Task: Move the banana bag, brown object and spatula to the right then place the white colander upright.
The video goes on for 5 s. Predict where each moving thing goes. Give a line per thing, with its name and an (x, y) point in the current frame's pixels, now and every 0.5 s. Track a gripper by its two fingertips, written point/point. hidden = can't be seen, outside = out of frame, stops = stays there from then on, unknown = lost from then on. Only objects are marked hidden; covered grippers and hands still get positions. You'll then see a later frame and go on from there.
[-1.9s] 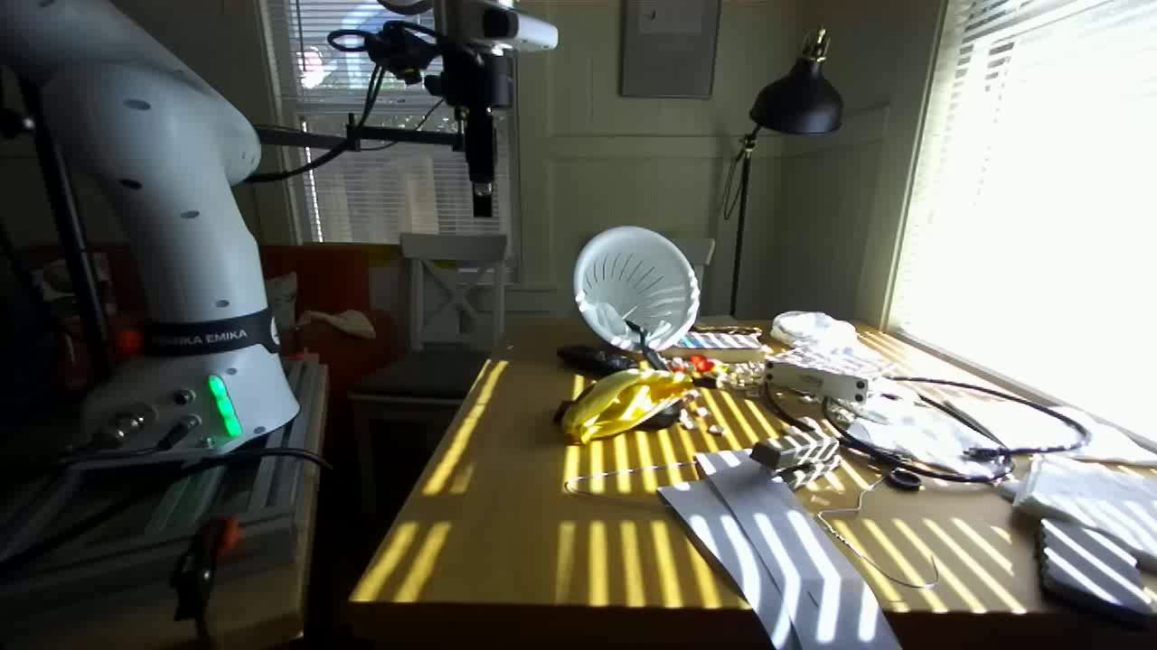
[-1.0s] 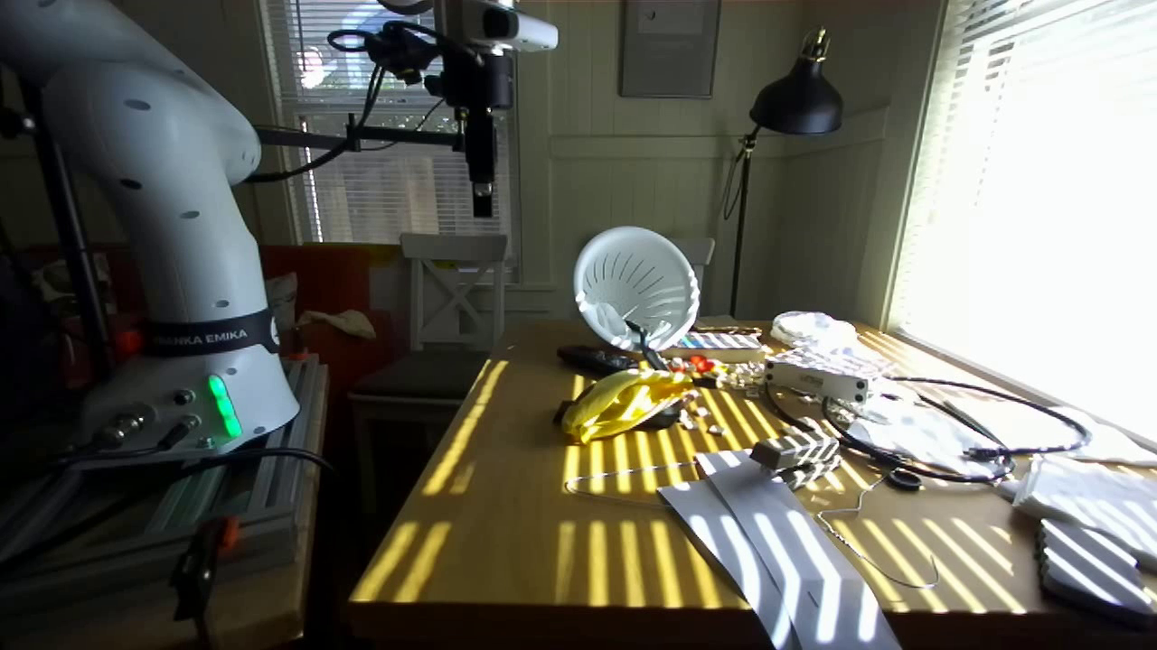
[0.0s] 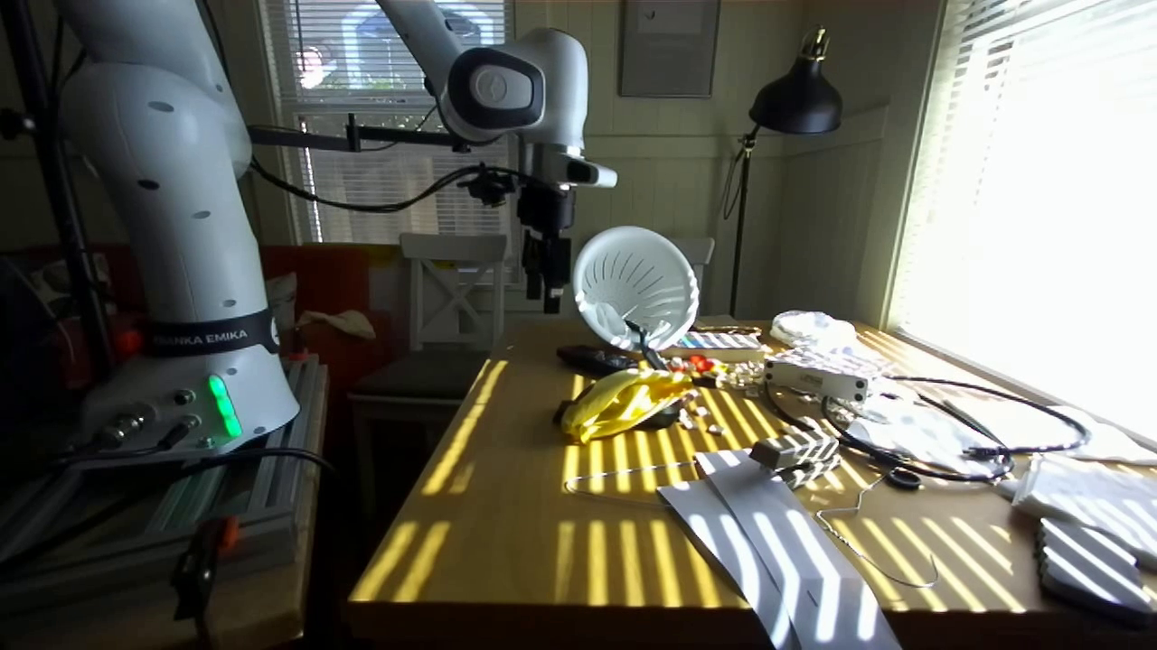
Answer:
yellow banana bag: (624, 403) (624, 403) (624, 403) (624, 403) (622, 404) (620, 400) (583, 401) (527, 459) (508, 491) stops
gripper: (553, 312)/(536, 300) (562, 316)/(540, 303) (590, 344)/(552, 324) (644, 390)/(599, 366) (650, 404)/(617, 383) (639, 396)/(629, 389) (619, 382)/(617, 380) (530, 427)/(533, 424) (530, 398)/(558, 392) (596, 320)/(622, 304) (597, 322)/(629, 307)

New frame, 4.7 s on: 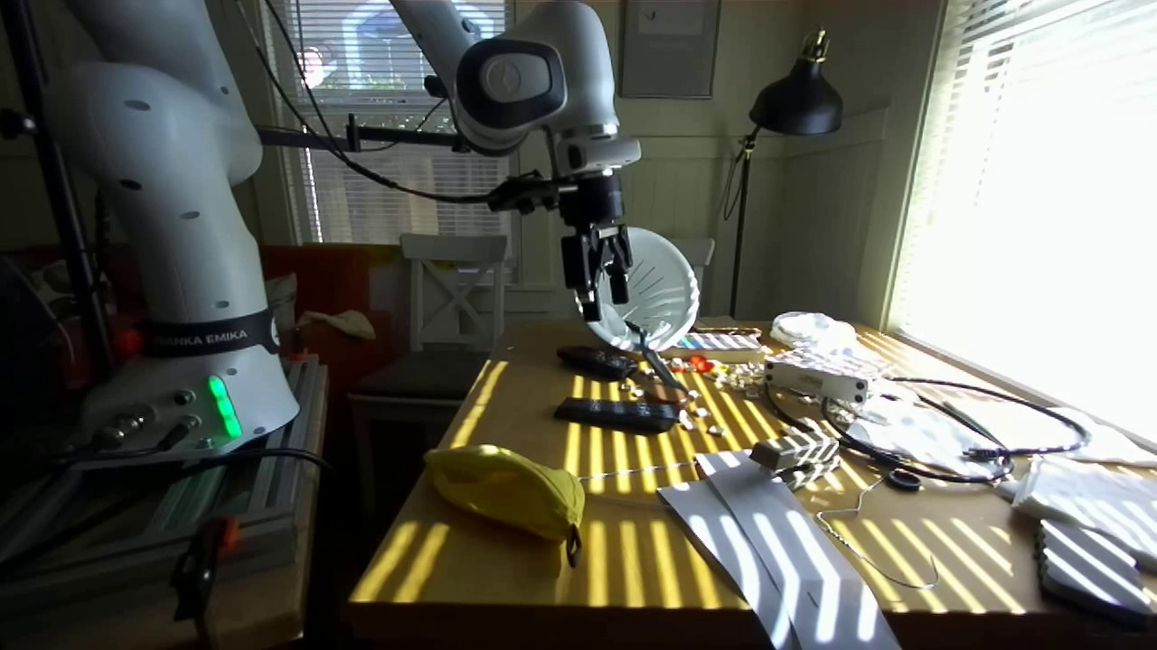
round brown object: (662, 395) (662, 395) (662, 395) (662, 395) (662, 395) (662, 395) (662, 395) (662, 395) (673, 399) (690, 404) (708, 409)
gripper: (596, 319)/(622, 303) (605, 329)/(643, 313) (633, 354)/(679, 342) (611, 375)/(655, 366) (622, 377)/(665, 368) (625, 381)/(668, 370) (629, 388)/(673, 375) (635, 398)/(676, 386) (650, 401)/(686, 389) (663, 403)/(691, 394) (699, 404)/(735, 394)

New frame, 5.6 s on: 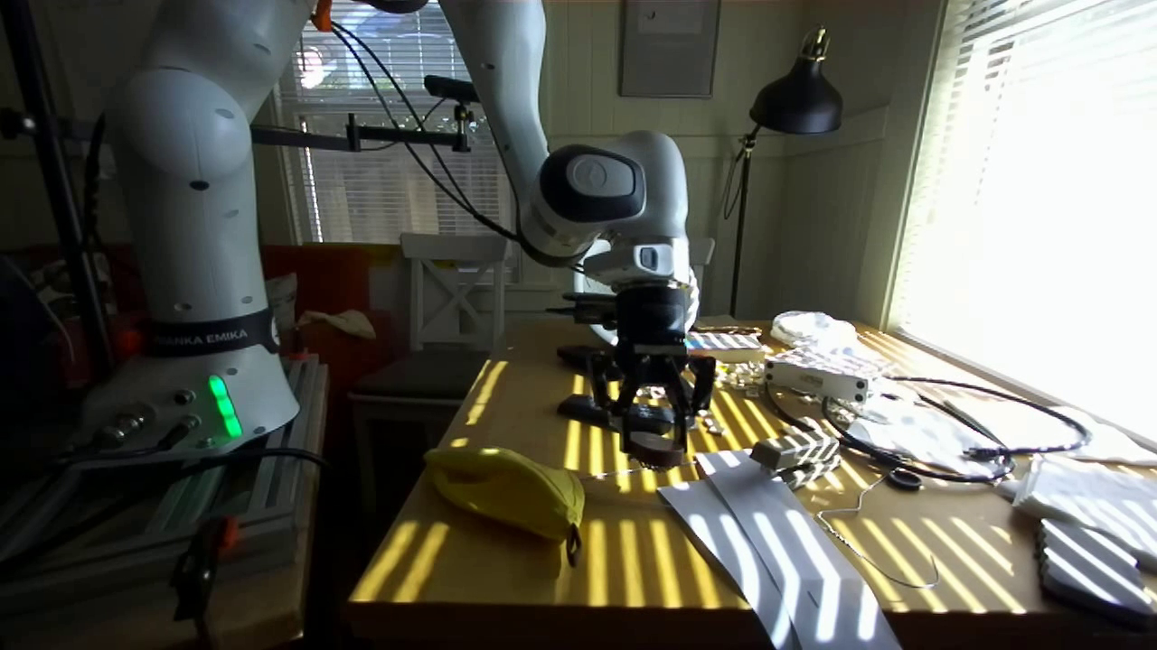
round brown object: (653, 448) (600, 472) (583, 472) (578, 479) stops
gripper: (632, 450)/(681, 449) (575, 470)/(629, 473) (562, 472)/(614, 475) (534, 469)/(602, 475) (580, 425)/(653, 417) (618, 351)/(671, 330) (617, 338)/(661, 316) (623, 306)/(662, 281) (634, 268)/(665, 240) (640, 338)/(676, 313) (645, 359)/(680, 336)

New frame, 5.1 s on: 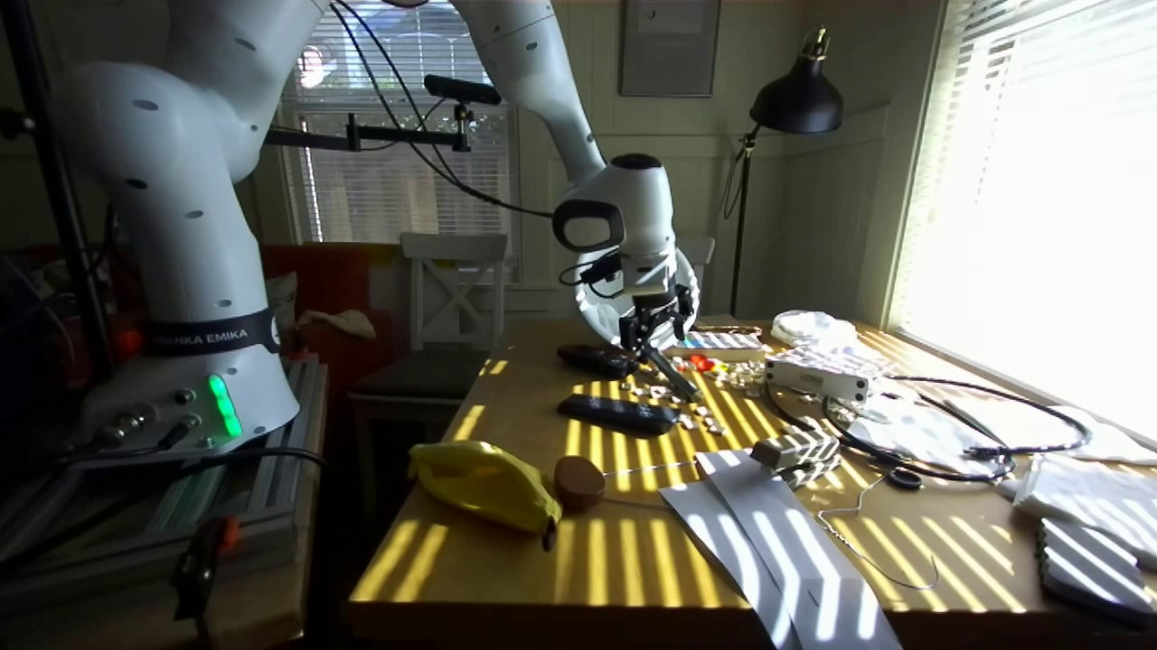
black spatula: (662, 363) (664, 362) (673, 348) (679, 337) (652, 344) (588, 379) (560, 406) (561, 421) (555, 437) stops
white colander: (636, 289) (635, 289) (613, 289) (621, 289) stops
gripper: (644, 362)/(678, 340) (655, 366)/(672, 355) (665, 355)/(674, 348) (706, 308)/(716, 300) (668, 355)/(675, 347) (594, 395)/(598, 386) (582, 428)/(588, 421) (581, 426)/(589, 421) (598, 399)/(617, 385) (614, 289)/(638, 266) (628, 267)/(650, 240)

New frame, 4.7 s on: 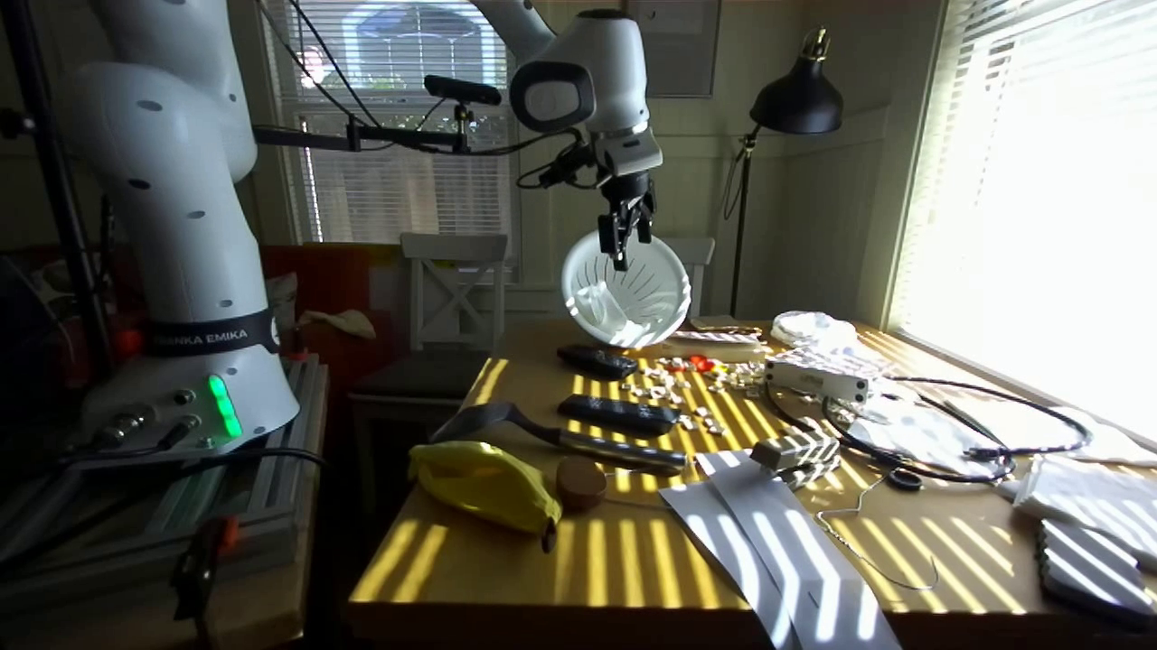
white colander: (625, 289) (621, 289) (621, 289) (622, 289) (624, 289) (624, 289) (623, 289) (629, 287) (629, 274) (626, 255) (610, 286)
gripper: (623, 270)/(645, 244) (626, 267)/(648, 239) (605, 273)/(627, 242) (570, 310)/(595, 283) (563, 323)/(586, 298) (564, 327)/(585, 302) (564, 331)/(585, 309) (572, 329)/(586, 315) (600, 311)/(602, 309) (619, 270)/(620, 268) (618, 283)/(617, 281)

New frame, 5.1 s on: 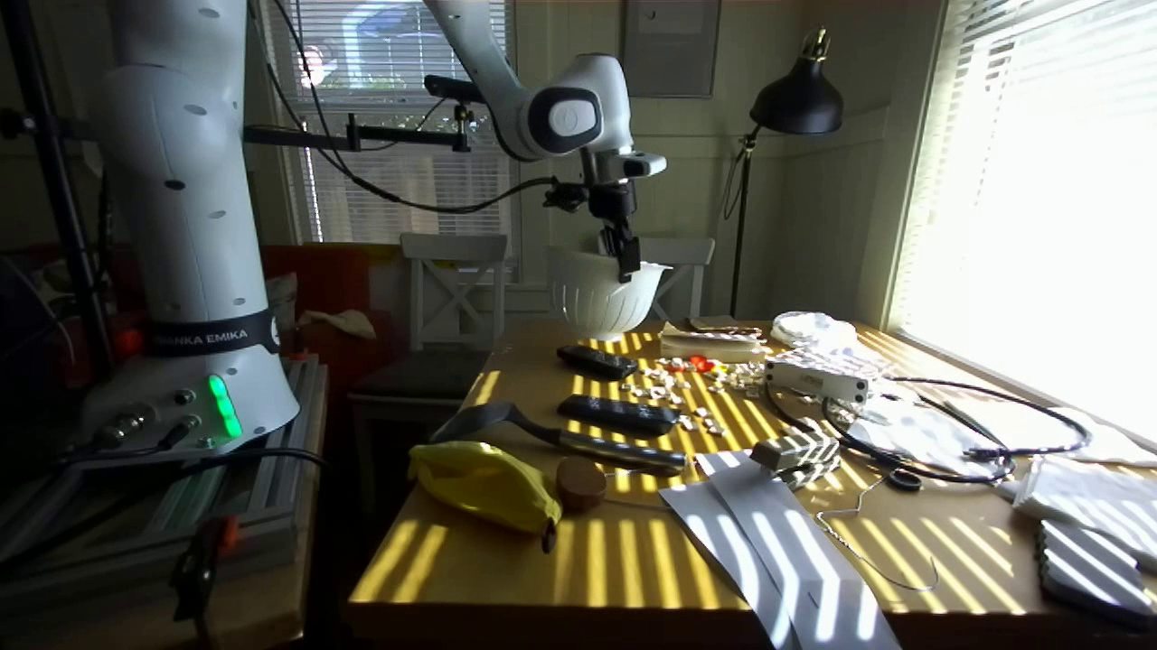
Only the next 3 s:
white colander: (606, 294) (624, 292) (624, 292) (629, 306) stops
gripper: (626, 286)/(625, 285) (658, 272)/(656, 272) (639, 278)/(638, 278) (636, 297)/(636, 296) (627, 305)/(627, 303) (625, 294)/(629, 285) (659, 209)/(664, 196)

